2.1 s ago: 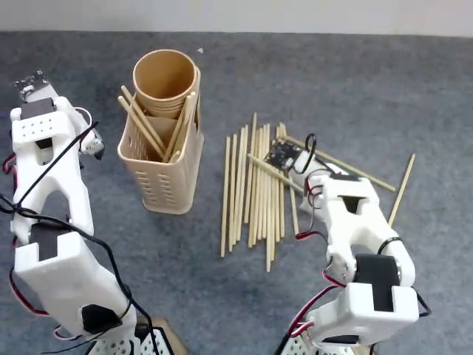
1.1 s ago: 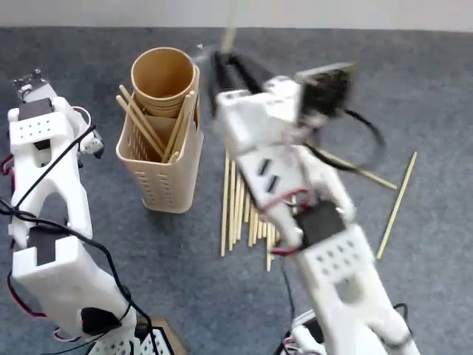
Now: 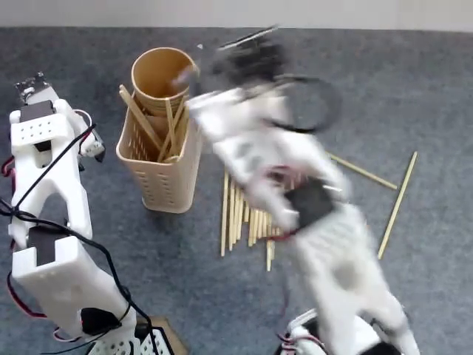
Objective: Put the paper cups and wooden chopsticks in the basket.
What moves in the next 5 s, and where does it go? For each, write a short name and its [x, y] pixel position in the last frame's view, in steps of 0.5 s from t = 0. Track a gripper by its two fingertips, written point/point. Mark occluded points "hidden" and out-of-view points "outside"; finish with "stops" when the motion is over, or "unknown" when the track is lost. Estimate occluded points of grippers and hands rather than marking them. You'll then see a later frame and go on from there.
wooden chopstick: [397, 206] hidden hidden [398, 202] [313, 154] [227, 106] [173, 73] [171, 101] [177, 169] stops
right gripper: [186, 74]/[213, 63] [403, 174]/[425, 177] [393, 201]/[411, 206] [395, 200]/[403, 200] [308, 153]/[318, 153] [222, 107]/[232, 105] [166, 71]/[178, 68] [163, 68]/[179, 64] [192, 99]/[218, 91] [315, 153]/[337, 146] [306, 189]/[325, 183]

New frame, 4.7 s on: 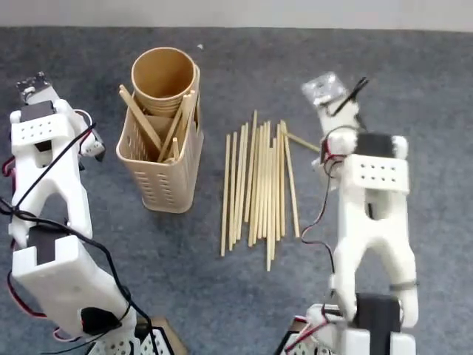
wooden chopstick: [340, 160] [340, 160] [340, 160] [340, 160] [345, 155] [350, 149] [353, 146] stops
wooden chopstick: [290, 178] [290, 178] [290, 178] [287, 178] [260, 134] [233, 89] [207, 66] [182, 74] [157, 81] [154, 106] [156, 135]
wooden chopstick: [282, 179] [282, 179] [282, 179] [282, 179] [256, 139] [231, 98] [204, 79] [174, 91] [143, 103] [143, 119] [151, 137]
right gripper: [333, 172]/[353, 164] [288, 201]/[306, 196] [290, 203]/[306, 198] [284, 207]/[296, 204] [255, 158]/[268, 154] [226, 108]/[241, 105] [200, 83]/[217, 78] [178, 94]/[197, 86] [156, 105]/[177, 94] [203, 141]/[223, 131] [267, 182]/[286, 176]

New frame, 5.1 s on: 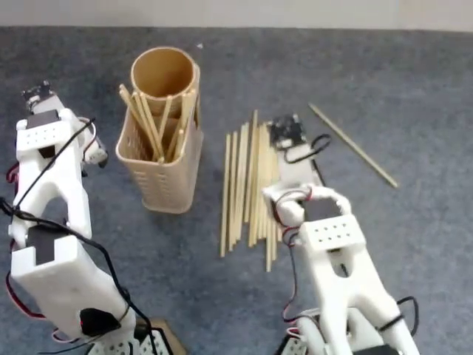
wooden chopstick: [278, 183] [281, 168] [283, 154] [286, 139] [211, 109] [136, 80] [145, 127] [152, 141] stops
wooden chopstick: [273, 199] [278, 185] [283, 171] [288, 157] [217, 127] [145, 96] [156, 149] [162, 164] stops
left gripper: [85, 175]/[103, 165] [88, 175]/[107, 165] [91, 175]/[110, 166] stops
right gripper: [279, 191]/[299, 185] [282, 182]/[297, 177] [284, 173]/[296, 170] [286, 164]/[294, 162] [211, 130]/[222, 126] [136, 96]/[150, 90] [164, 68]/[186, 57] [279, 149]/[300, 144] [268, 198]/[281, 194] [268, 195]/[284, 191] [268, 195]/[284, 191]

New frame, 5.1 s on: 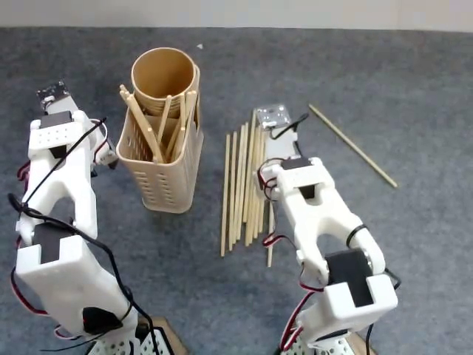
wooden chopstick: [271, 205] [270, 206] [272, 206] [218, 152] [151, 86] [149, 83] [164, 96] [166, 170] stops
wooden chopstick: [263, 176] [263, 176] [266, 175] [211, 124] [142, 59] [142, 56] [159, 68] [179, 135] stops
right gripper: [268, 195]/[285, 191] [258, 200]/[273, 195] [263, 197]/[275, 194] [206, 137]/[219, 133] [133, 64]/[150, 57] [135, 67]/[152, 60] [157, 89]/[171, 82] [167, 81]/[185, 75] [265, 155]/[286, 149] [259, 171]/[279, 165] [254, 187]/[272, 181]

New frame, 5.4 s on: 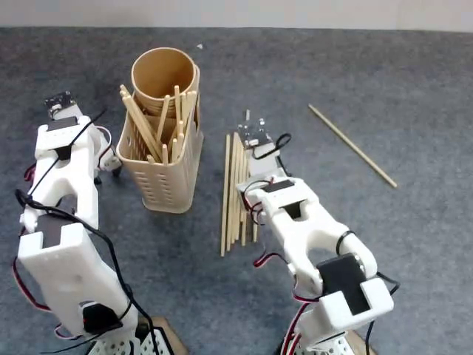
wooden chopstick: [254, 182] [254, 182] [253, 183] [257, 186] [202, 55] [183, 83] [165, 111] [150, 133] stops
wooden chopstick: [247, 187] [248, 187] [248, 187] [254, 188] [202, 61] [182, 90] [161, 119] [144, 142] stops
left gripper: [98, 183]/[117, 175] [98, 183]/[117, 175] [98, 183]/[117, 175] [98, 183]/[117, 175] [98, 183]/[117, 175] [68, 160]/[88, 153] [39, 137]/[59, 132] [21, 134]/[43, 130] [53, 210]/[78, 205] [24, 267]/[39, 254] [16, 280]/[30, 265]
right gripper: [249, 200]/[266, 194] [246, 203]/[262, 197] [243, 206]/[258, 200] [252, 197]/[262, 194] [196, 56]/[211, 53] [185, 58]/[205, 50] [174, 60]/[199, 47] [177, 73]/[205, 57] [236, 126]/[262, 120] [250, 159]/[273, 155] [232, 182]/[254, 177]

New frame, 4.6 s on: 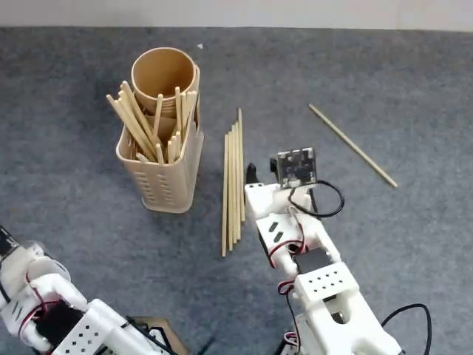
wooden chopstick: [241, 165] [241, 165] [241, 165] [242, 164] [240, 141] [210, 54] [149, 46] [169, 79] [171, 133] stops
wooden chopstick: [238, 181] [238, 181] [238, 181] [239, 179] [239, 155] [213, 69] [152, 61] [168, 94] [158, 141] stops
left gripper: [15, 277]/[28, 263] [16, 280]/[30, 265] [16, 280]/[30, 265] [16, 280]/[30, 265] [28, 271]/[42, 259] [73, 239]/[91, 236] [75, 241]/[94, 238] stops
right gripper: [251, 165]/[273, 160] [233, 181]/[254, 176] [234, 178]/[253, 175] [236, 181]/[250, 177] [237, 159]/[247, 156] [205, 56]/[217, 54] [139, 32]/[154, 28] [163, 67]/[181, 58] [164, 67]/[187, 53] [187, 115]/[208, 103] [209, 163]/[228, 154]

